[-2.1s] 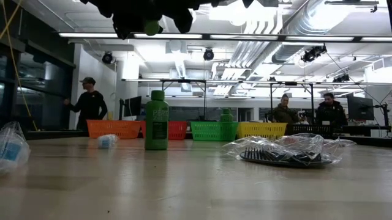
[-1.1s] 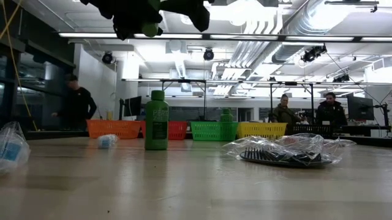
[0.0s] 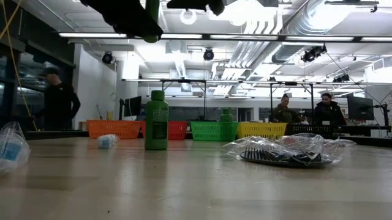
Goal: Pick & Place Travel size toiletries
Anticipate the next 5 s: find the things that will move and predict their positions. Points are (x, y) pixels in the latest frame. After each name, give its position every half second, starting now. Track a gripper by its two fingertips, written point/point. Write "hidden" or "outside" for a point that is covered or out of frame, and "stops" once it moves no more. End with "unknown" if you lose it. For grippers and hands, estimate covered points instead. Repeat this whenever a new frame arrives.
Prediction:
green shampoo bottle: (151, 16) (151, 18) (152, 20) (153, 23) (158, 26) (169, 37) (186, 59) (204, 81) (209, 102) (215, 111) (217, 117)
robot's left gripper: (162, 37)/(164, 32) (161, 37)/(162, 36) (161, 37)/(161, 36) (159, 40)/(158, 40) (160, 40)/(157, 40) (149, 33)/(146, 34) (114, 27)/(115, 24) (99, 33)/(103, 27) stops
robot's right gripper: outside/(168, 4) outside/(161, 14) (143, 6)/(156, 18) (147, 13)/(155, 20) (144, 10)/(150, 16) (172, 26)/(177, 30) (200, 44)/(204, 47) (203, 74)/(207, 75) (205, 99)/(210, 100) (211, 107)/(216, 107) (212, 114)/(217, 114)

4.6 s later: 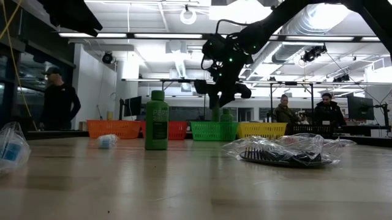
robot's left gripper: (99, 35)/(103, 29) (99, 35)/(103, 29) (99, 35)/(103, 29) (99, 35)/(103, 29) (98, 35)/(103, 28) (97, 37)/(98, 26) (73, 54)/(68, 38) (1, 68)/(13, 52) outside outside outside
robot's right gripper: (211, 107)/(216, 107) (211, 113)/(216, 114) (211, 115)/(218, 116) (211, 113)/(217, 114) (213, 83)/(219, 85) (219, 57)/(225, 62) (230, 46)/(235, 52) (237, 45)/(243, 52) (244, 43)/(248, 50) (246, 42)/(249, 49) (247, 41)/(250, 48)

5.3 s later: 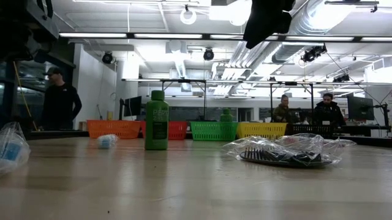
green shampoo bottle: hidden hidden hidden hidden (8, 73) (76, 50) (131, 32) (135, 31) (137, 31) (136, 29) (161, 42)
robot's left gripper: outside outside outside outside outside (84, 41)/(86, 31) (125, 31)/(125, 23) (129, 29)/(127, 21) (128, 28)/(126, 20) (127, 27)/(124, 18) (114, 31)/(112, 19)
robot's right gripper: (247, 41)/(250, 48) (248, 41)/(250, 48) (248, 41)/(250, 48) (249, 41)/(251, 48) (235, 14)/(234, 27) outside/(188, 3) outside (142, 12)/(147, 31) (122, 18)/(128, 34) (127, 29)/(128, 33) (147, 37)/(149, 40)

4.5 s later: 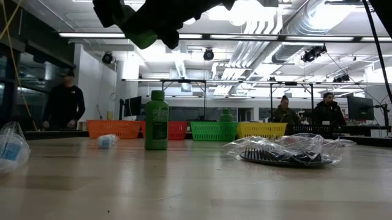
green shampoo bottle: (136, 29) (161, 42) (186, 56) (202, 75) (206, 99) (208, 109) hidden hidden hidden hidden hidden
robot's left gripper: (127, 27)/(124, 18) (114, 31)/(112, 19) (98, 28)/(98, 17) (101, 43)/(101, 30) (113, 32)/(115, 18) (113, 33)/(116, 19) (114, 27)/(116, 12) (107, 23)/(108, 7) (102, 30)/(102, 13) (121, 56)/(124, 44) (150, 78)/(153, 72)
robot's right gripper: (127, 29)/(128, 33) (147, 37)/(149, 40) (170, 42)/(173, 44) (200, 78)/(203, 78) (204, 106)/(206, 106) (208, 114)/(210, 114) (209, 96)/(214, 97) (208, 47)/(213, 52) (207, 27)/(211, 35) outside/(233, 9) (254, 23)/(257, 34)

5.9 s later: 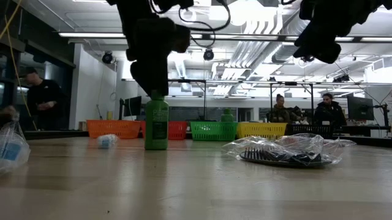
green Pert shampoo bottle: (157, 122) (157, 122) (157, 122) (176, 94) (197, 63) (204, 50) (202, 49) (202, 49) (203, 44) (207, 64) (208, 101)
robot's left gripper: (160, 102)/(166, 94) (157, 119)/(165, 115) (157, 118)/(160, 116) (173, 95)/(175, 92) (200, 59)/(202, 54) (205, 48)/(206, 43) (203, 49)/(205, 44) (185, 48)/(188, 42) (153, 35)/(156, 30) (145, 27)/(147, 17) (138, 32)/(140, 22)
robot's right gripper: (295, 46)/(294, 56) (296, 47)/(295, 56) (297, 47)/(295, 56) (282, 47)/(281, 57) (242, 39)/(240, 54) (203, 48)/(202, 65) (200, 50)/(199, 59) (199, 54)/(199, 59) (199, 44)/(200, 48) (204, 60)/(206, 62) (208, 105)/(211, 107)

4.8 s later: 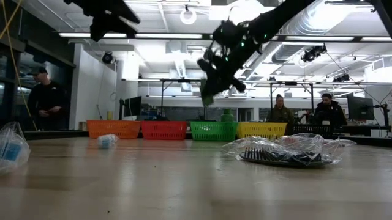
green Pert shampoo bottle: (206, 92) (211, 120) (214, 127) (216, 130) stops
robot's left gripper: (138, 34)/(140, 25) (138, 33)/(140, 23) (137, 9)/outside outside outside (115, 2)/outside (109, 13)/(107, 0) (109, 13)/(109, 0) (112, 21)/(114, 9) (112, 21)/(115, 10) (108, 25)/(111, 14)
robot's right gripper: (203, 93)/(206, 95) (208, 108)/(215, 111) (213, 84)/(222, 91) (223, 32)/(231, 43) (241, 30)/(249, 41) (258, 33)/(269, 46) (303, 71)/(318, 74) (312, 109)/(315, 110) (316, 131)/(311, 129) (312, 130)/(306, 129) (318, 133)/(310, 132)

